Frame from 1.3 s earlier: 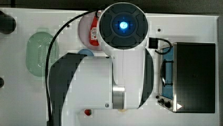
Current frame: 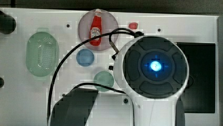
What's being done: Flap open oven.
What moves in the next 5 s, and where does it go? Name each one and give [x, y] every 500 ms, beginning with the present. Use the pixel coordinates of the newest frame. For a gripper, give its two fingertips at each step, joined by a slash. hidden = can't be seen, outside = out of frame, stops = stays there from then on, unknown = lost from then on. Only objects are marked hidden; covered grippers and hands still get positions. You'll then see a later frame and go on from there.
blue oven door with black handle: hidden hidden hidden [167, 72] [167, 72] [167, 72] [167, 72] [166, 72] [160, 72] [151, 72] [148, 71]
robot gripper: [148, 68]/[148, 79] [159, 71]/[160, 78] [171, 73]/[173, 78] [175, 74]/[178, 77] [170, 73]/[173, 75] [165, 72]/[169, 73] [164, 72]/[167, 73] [162, 71]/[165, 73] [153, 71]/[155, 72] [142, 71]/[142, 73] [136, 74]/[136, 76]

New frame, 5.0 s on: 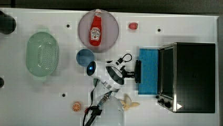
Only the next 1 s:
robot gripper: [137, 74]/[137, 76] [135, 72]/[135, 74] [132, 68]/[131, 70]

